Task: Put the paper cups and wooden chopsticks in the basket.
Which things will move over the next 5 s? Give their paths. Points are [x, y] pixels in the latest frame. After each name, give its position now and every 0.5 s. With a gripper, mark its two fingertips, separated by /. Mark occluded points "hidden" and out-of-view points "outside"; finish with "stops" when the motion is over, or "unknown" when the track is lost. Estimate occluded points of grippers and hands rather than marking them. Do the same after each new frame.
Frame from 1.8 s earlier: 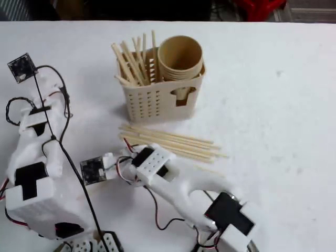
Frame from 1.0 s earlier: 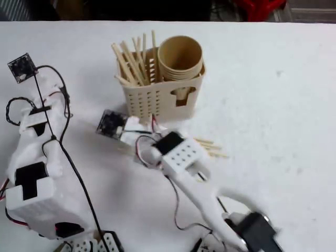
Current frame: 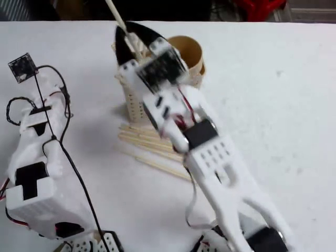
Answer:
wooden chopstick: [123, 26] [129, 29] [131, 47] [133, 66] [133, 74] stops
right gripper: [119, 26]/[125, 23] [122, 25]/[129, 22] [137, 85]/[142, 77] [151, 146]/[155, 133] [157, 172]/[161, 157] [157, 173]/[162, 159] [161, 167]/[164, 158] [166, 167]/[169, 159] [167, 166]/[171, 158] [167, 163]/[170, 156] [166, 160]/[170, 154]

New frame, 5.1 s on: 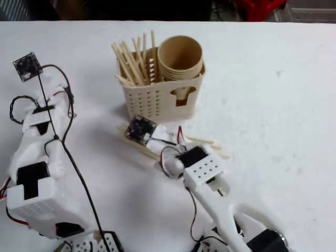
wooden chopstick: [165, 159] [165, 159] [165, 159] [164, 160] [164, 161] [162, 162] [162, 163] stops
wooden chopstick: [165, 151] [165, 151] [165, 151] [164, 153] [164, 154] [163, 156] [162, 157] [162, 159] [162, 158] stops
wooden chopstick: [179, 145] [179, 145] [179, 145] [179, 146] [179, 146] [175, 143] [173, 139] stops
right gripper: [167, 160]/[170, 154] [167, 160]/[171, 151] [168, 159]/[173, 148] [167, 158]/[171, 148] [166, 158]/[170, 150] [165, 157]/[169, 149] [164, 159]/[168, 149] [163, 161]/[167, 150] [163, 159]/[168, 148] [166, 156]/[170, 146] [165, 152]/[169, 145]

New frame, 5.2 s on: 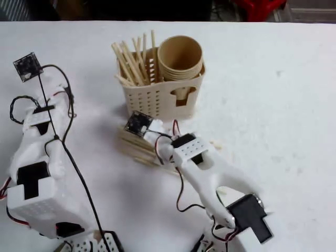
wooden chopstick: [166, 147] [169, 146] [151, 89] [124, 39] [132, 46] [154, 66] [154, 66] [154, 66] [154, 66] [154, 66] hidden
wooden chopstick: [180, 175] [180, 175] [180, 175] [180, 175] [180, 175] [180, 175] [179, 174] [178, 171] [176, 164] [156, 111] [125, 46]
right gripper: [164, 150]/[167, 145] [166, 148]/[168, 144] [149, 91]/[154, 87] [117, 36]/[124, 33] [123, 61]/[134, 55] [149, 121]/[163, 110] [154, 168]/[159, 155] [156, 165]/[160, 157] [157, 158]/[159, 153] [137, 99]/[142, 95] [107, 29]/[114, 25]

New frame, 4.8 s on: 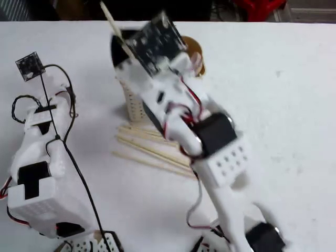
wooden chopstick: [131, 54] [116, 34] hidden hidden hidden [136, 74] [136, 74] [136, 74] [136, 74] [136, 74] hidden
wooden chopstick: [161, 167] [161, 167] [161, 167] [161, 167] [161, 167] [161, 167] [160, 167] [156, 157] [149, 103] [133, 42] [121, 31]
right gripper: [114, 36]/[121, 31] [96, 20]/[103, 16] [112, 51]/[126, 42] [126, 88]/[140, 75] [138, 127]/[147, 114] [150, 166]/[154, 152] [152, 167]/[153, 162] [152, 158]/[155, 154] [149, 110]/[154, 106] [127, 43]/[134, 38] [111, 21]/[123, 15]

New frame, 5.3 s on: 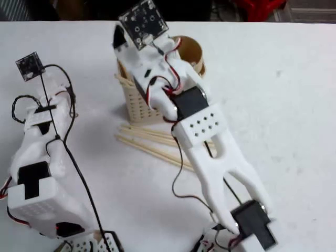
wooden chopstick: [162, 156] [162, 156] [162, 156] [159, 146] [155, 130] [150, 114] [134, 46] [133, 28] [136, 26] hidden [143, 56]
right gripper: [118, 25]/[138, 16] [133, 80]/[147, 70] [149, 135]/[157, 124] [154, 149]/[159, 139] [151, 134]/[156, 127] [149, 119]/[154, 115] [123, 38]/[131, 35] [121, 19]/[128, 15] [123, 23]/[129, 18] [117, 39]/[123, 33] [125, 53]/[135, 44]

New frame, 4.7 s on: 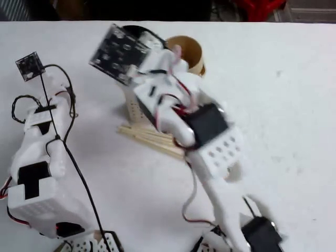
wooden chopstick: hidden [143, 56] hidden hidden [141, 35] [126, 44] [132, 45] hidden [136, 72] stops
right gripper: [119, 36]/[125, 27] [129, 65]/[142, 56] [136, 51]/[153, 34] [139, 43]/[145, 37] [132, 33]/[139, 27] [108, 33]/[115, 26] [116, 37]/[124, 30] [127, 53]/[142, 42] [152, 117]/[163, 103] [155, 164]/[160, 150] [159, 166]/[163, 152]

